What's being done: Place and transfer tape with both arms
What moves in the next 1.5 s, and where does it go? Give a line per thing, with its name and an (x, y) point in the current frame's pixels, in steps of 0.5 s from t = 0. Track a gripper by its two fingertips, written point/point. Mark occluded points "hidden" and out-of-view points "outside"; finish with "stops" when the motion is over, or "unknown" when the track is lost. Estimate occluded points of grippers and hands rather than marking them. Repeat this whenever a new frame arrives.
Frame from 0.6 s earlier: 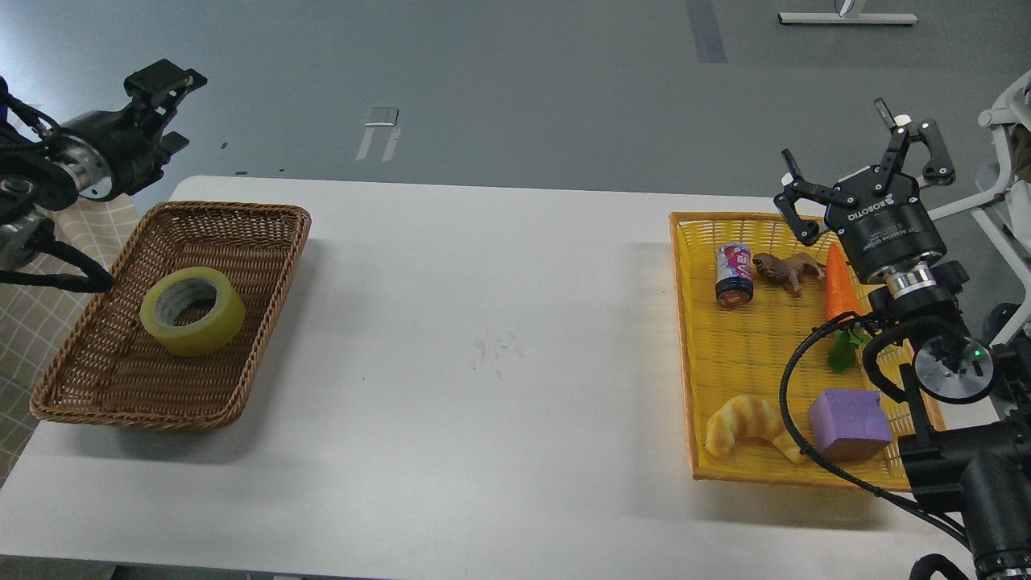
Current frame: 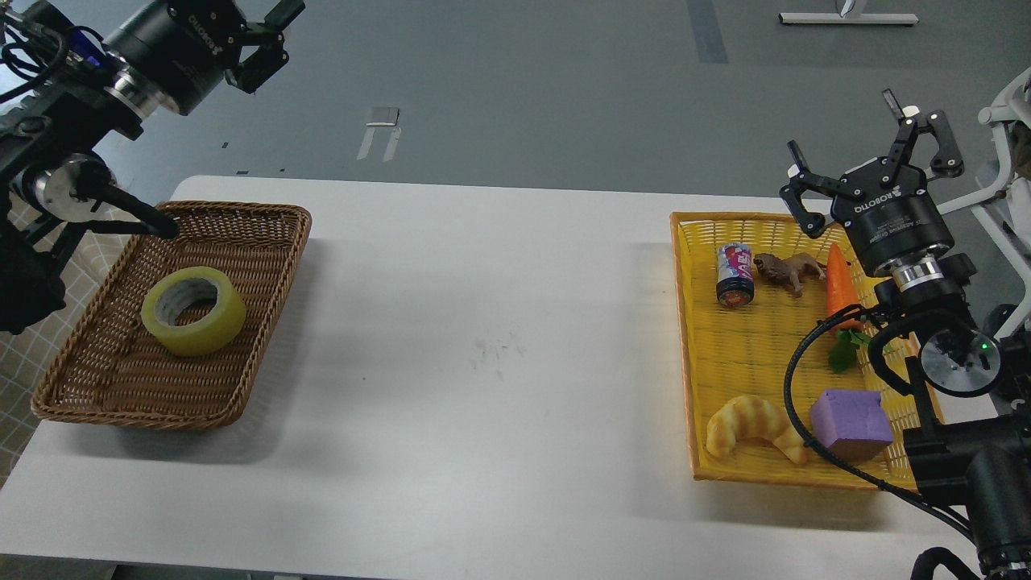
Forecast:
robot's left gripper: outside outside outside/(389, 18) outside/(396, 45)
robot's right gripper: (889, 90)/(800, 136) (919, 36)/(825, 91) (874, 7)/(789, 68) (801, 14)/(731, 77)

